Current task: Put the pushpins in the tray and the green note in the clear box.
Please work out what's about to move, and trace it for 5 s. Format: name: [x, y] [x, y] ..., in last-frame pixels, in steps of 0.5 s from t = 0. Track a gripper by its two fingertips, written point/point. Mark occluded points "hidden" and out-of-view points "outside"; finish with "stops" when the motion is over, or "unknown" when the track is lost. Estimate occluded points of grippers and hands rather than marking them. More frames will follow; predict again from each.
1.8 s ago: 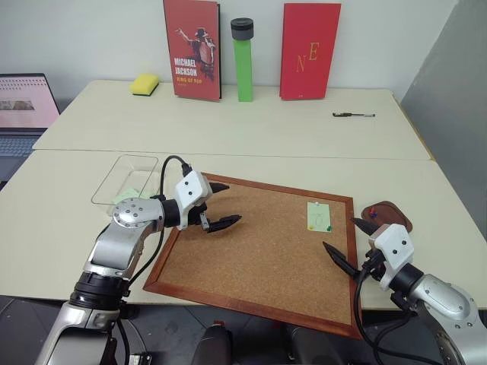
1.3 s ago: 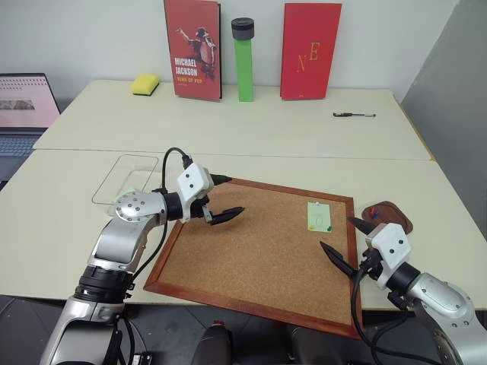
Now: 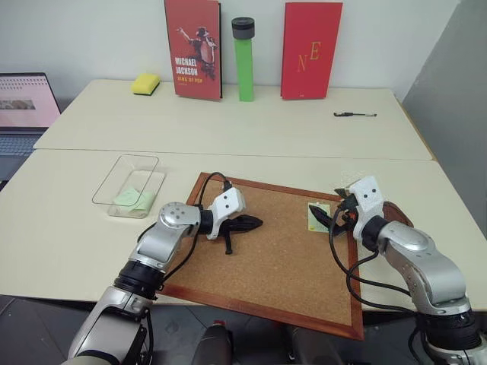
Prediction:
white pushpin: [317, 204] [316, 204] [316, 203] hidden hidden hidden [378, 208] [377, 208] [377, 208] hidden hidden
green pushpin: hidden hidden [328, 228] [327, 227] [325, 227] [324, 226] [324, 226] [324, 226] [324, 226] [324, 222] [325, 216]
right gripper: [334, 190]/[308, 205] [327, 195]/[307, 208] [318, 198]/[310, 203] [336, 203]/[332, 206] [362, 207]/[358, 210] [382, 211]/[379, 213] [387, 207]/[375, 215] [353, 214]/[339, 226] [327, 220]/[315, 231] [326, 217]/[316, 226] [326, 213]/[320, 219]

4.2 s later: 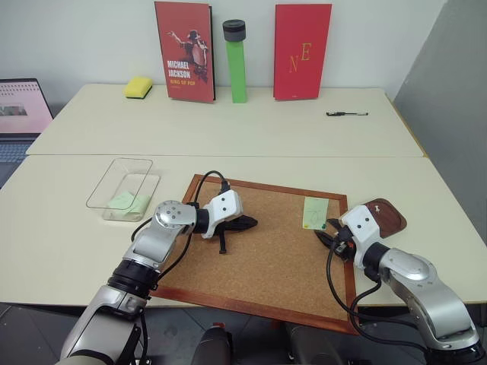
green pushpin: [324, 226] [324, 220] [325, 214] [344, 216] hidden hidden hidden hidden [387, 216] hidden hidden
yellow pushpin: [306, 225] [306, 225] [306, 225] [306, 225] [306, 225] [306, 225] [306, 225] [306, 225] [306, 225] [309, 217] [313, 208]
right gripper: [326, 220]/[314, 230] [326, 215]/[318, 223] [326, 211]/[321, 216] [345, 213]/[343, 216] [378, 217]/[376, 220] [393, 212]/[382, 221] [379, 202]/[363, 215] [347, 210]/[333, 221] [314, 217]/[303, 227] [313, 212]/[307, 218] [315, 205]/[310, 210]

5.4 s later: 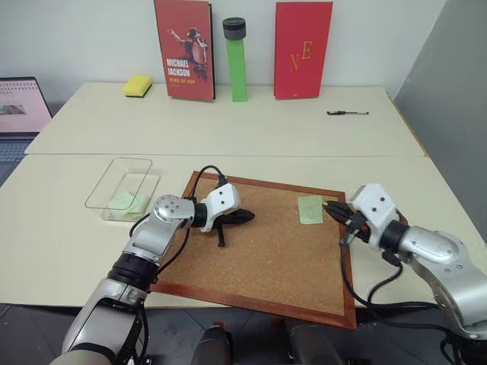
yellow pushpin: [325, 204] [352, 209] [380, 214] hidden [382, 215] [384, 216] hidden hidden hidden hidden hidden
green paper note: [310, 210] [309, 209] [307, 208] [308, 208] [308, 208] [308, 208] [306, 204] [303, 200] [292, 196] [284, 193] [283, 195]
left gripper: [254, 214]/[255, 217] [254, 214]/[254, 216] [253, 214]/[253, 216] [255, 202]/[255, 207] [259, 191]/[260, 207] [261, 190]/[264, 212] [262, 185]/[265, 213] [263, 180]/[266, 214] [271, 177]/[273, 211] [280, 181]/[281, 205] [285, 193]/[284, 198]
right gripper: [326, 202]/[323, 205] [357, 209]/[353, 213] [388, 216]/[383, 221] [369, 200]/[351, 222] [335, 206]/[319, 227] [316, 208]/[304, 226] [312, 207]/[304, 217] [307, 205]/[304, 208] [298, 201]/[295, 204] [290, 198]/[288, 201] [289, 198]/[286, 201]

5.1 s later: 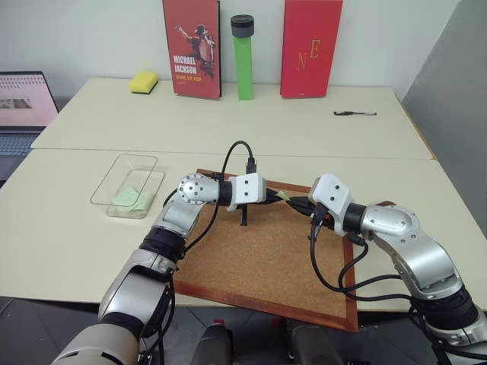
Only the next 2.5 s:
green paper note: [283, 195] [287, 196] [261, 170] [148, 136] [127, 152] [125, 170]
left gripper: [285, 195]/[284, 198] [285, 196]/[284, 198] [257, 174]/[257, 176] [142, 142]/[142, 144] [123, 155]/[122, 159] [118, 157]/[110, 169]
right gripper: [288, 198]/[285, 201] [288, 192]/[282, 205] [298, 175]/[282, 206] [269, 166]/[260, 202] [256, 176]/[249, 212] [250, 179]/[244, 217]

